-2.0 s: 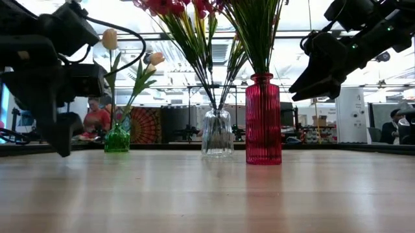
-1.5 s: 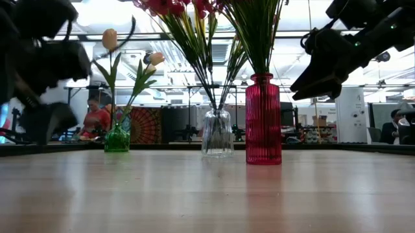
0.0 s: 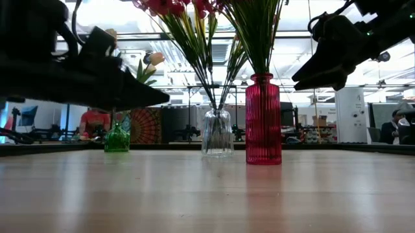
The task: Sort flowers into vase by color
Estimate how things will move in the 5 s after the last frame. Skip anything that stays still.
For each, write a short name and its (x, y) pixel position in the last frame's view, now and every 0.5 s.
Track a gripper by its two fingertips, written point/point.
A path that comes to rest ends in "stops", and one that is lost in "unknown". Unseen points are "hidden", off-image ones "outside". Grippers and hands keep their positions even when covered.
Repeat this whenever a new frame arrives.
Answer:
robot's left gripper: (158, 100)/(166, 98) (178, 103)/(192, 104) (196, 109)/(206, 109) (197, 112)/(207, 114) (199, 112)/(210, 114) (197, 116)/(208, 118) (174, 127)/(181, 129) (176, 124)/(183, 126) (174, 109)/(179, 109) (189, 73)/(194, 70) (191, 70)/(199, 66)
robot's right gripper: (293, 77)/(295, 85) (291, 75)/(293, 83) (290, 74)/(292, 82) (290, 73)/(292, 81) (289, 73)/(292, 81) (285, 36)/(286, 48) outside outside outside outside outside

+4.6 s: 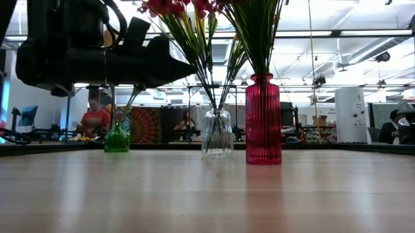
robot's left gripper: (189, 72)/(195, 70) (192, 69)/(199, 65) (192, 63)/(199, 59) (191, 63)/(199, 59) (183, 88)/(190, 87) (187, 108)/(192, 110) (186, 117)/(190, 121) (191, 114)/(196, 117) (194, 115)/(199, 119) (199, 119)/(203, 123) (201, 120)/(205, 124)
robot's right gripper: outside outside (282, 59)/(288, 59) (268, 98)/(271, 101) (250, 118)/(252, 123) (240, 121)/(242, 125) (239, 117)/(240, 119) (234, 117)/(235, 120) (232, 123)/(232, 126) (233, 124)/(233, 127) (228, 119)/(227, 121)

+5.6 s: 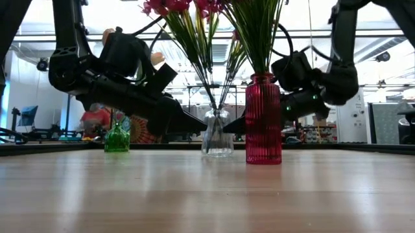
robot's left gripper: (202, 123)/(205, 127) (201, 124)/(204, 128) (201, 126)/(204, 129) (199, 126)/(203, 130) (194, 127)/(197, 130) (183, 123)/(185, 125) (175, 107)/(175, 105) (176, 110)/(177, 109) (192, 124)/(196, 128) (191, 127)/(195, 131) (196, 133)/(200, 138)
robot's right gripper: (225, 127)/(224, 127) (219, 132)/(218, 131) (219, 132)/(218, 131) (220, 133)/(219, 133) (220, 134)/(219, 133) (220, 134)/(220, 134) (220, 134)/(220, 134) (221, 138)/(221, 137) (220, 133)/(220, 133) (219, 131)/(219, 132) (216, 125)/(216, 126)

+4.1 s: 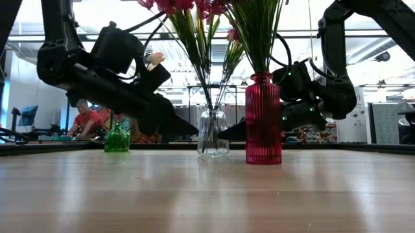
clear ribbed glass vase: (213, 132) (213, 132) (217, 132) (221, 132) stops
red flower bunch with grassy leaves: (197, 50) (197, 50) (197, 50) (200, 50) (201, 50) (201, 50) (201, 50) (203, 50) (207, 51) (210, 54) (211, 55)
robot's left gripper: (191, 127)/(195, 130) (190, 128)/(194, 132) (199, 133)/(203, 137) (203, 138)/(207, 143) (201, 137)/(204, 141) (183, 65)/(185, 60) (186, 48)/(189, 41) (188, 41)/(190, 35) (199, 44)/(199, 44) (202, 54)/(202, 54) (200, 62)/(204, 60)
robot's right gripper: (220, 133)/(220, 133) (219, 128)/(218, 129) (216, 125)/(216, 127) (216, 130)/(216, 132) (216, 130)/(216, 131) (217, 133)/(217, 134) stops

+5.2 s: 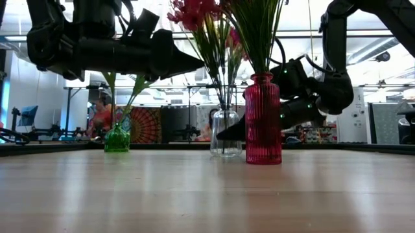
robot's left gripper: (196, 66)/(202, 63) (193, 66)/(200, 63) (173, 55)/(176, 49) (137, 45)/(134, 38) (126, 25)/(123, 18) (108, 30)/(98, 22) (102, 36)/(93, 29) (109, 60)/(105, 55) (110, 66)/(106, 62) (111, 69)/(106, 65) (111, 72)/(107, 69)
robot's right gripper: (219, 134)/(220, 136) (223, 128)/(223, 129) (237, 119)/(234, 121) (252, 106)/(252, 106) (279, 74)/(276, 79) (303, 51)/(295, 61) (321, 21)/(304, 36) (351, 16)/(325, 27) (351, 9)/(324, 30) (331, 47)/(316, 61) (330, 61)/(316, 69)

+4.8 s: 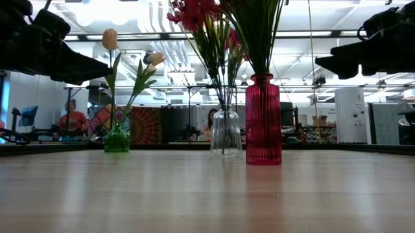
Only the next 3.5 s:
robot's right gripper: (330, 60)/(316, 69) (331, 60)/(316, 69) (335, 58)/(317, 68) (335, 59)/(316, 69) (334, 76)/(315, 85) stops

